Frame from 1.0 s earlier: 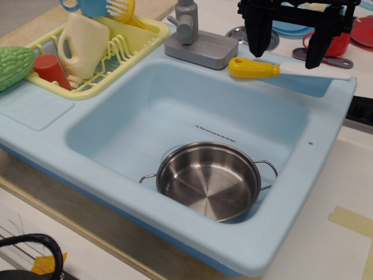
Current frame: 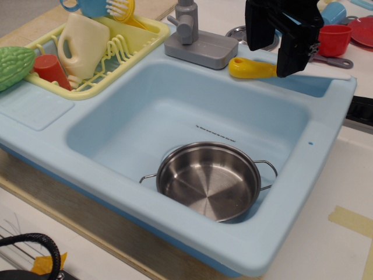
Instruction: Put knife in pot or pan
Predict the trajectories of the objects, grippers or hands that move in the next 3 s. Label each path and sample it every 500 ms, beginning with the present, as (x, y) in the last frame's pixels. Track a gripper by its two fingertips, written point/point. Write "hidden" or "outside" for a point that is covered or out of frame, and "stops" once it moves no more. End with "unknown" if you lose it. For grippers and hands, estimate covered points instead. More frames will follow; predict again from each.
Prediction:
yellow-handled toy knife: (282, 70) (282, 70) (282, 70) (289, 77) (266, 93) (223, 151) (219, 165)
black robot gripper: (256, 50)/(287, 76) (252, 55)/(278, 78) (261, 66)/(275, 83) (273, 77)/(285, 93) (249, 100)/(265, 116) (205, 159)/(225, 176) (190, 163)/(224, 183)

